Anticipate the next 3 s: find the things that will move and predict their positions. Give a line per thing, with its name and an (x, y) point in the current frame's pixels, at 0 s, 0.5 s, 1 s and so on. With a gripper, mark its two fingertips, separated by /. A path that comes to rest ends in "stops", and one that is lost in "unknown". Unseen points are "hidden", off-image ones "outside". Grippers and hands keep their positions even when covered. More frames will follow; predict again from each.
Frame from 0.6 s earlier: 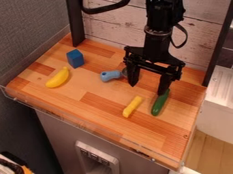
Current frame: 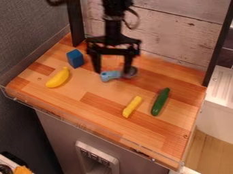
blue cube: (75, 58) (75, 58) (75, 58) (76, 59) (78, 61) (78, 63) (78, 65)
black robot gripper: (98, 73)/(126, 74) (83, 59)/(108, 59) (67, 45)/(90, 45) (69, 51)/(91, 51) (70, 60)/(90, 59) (72, 62)/(85, 61) (74, 61)/(80, 60)

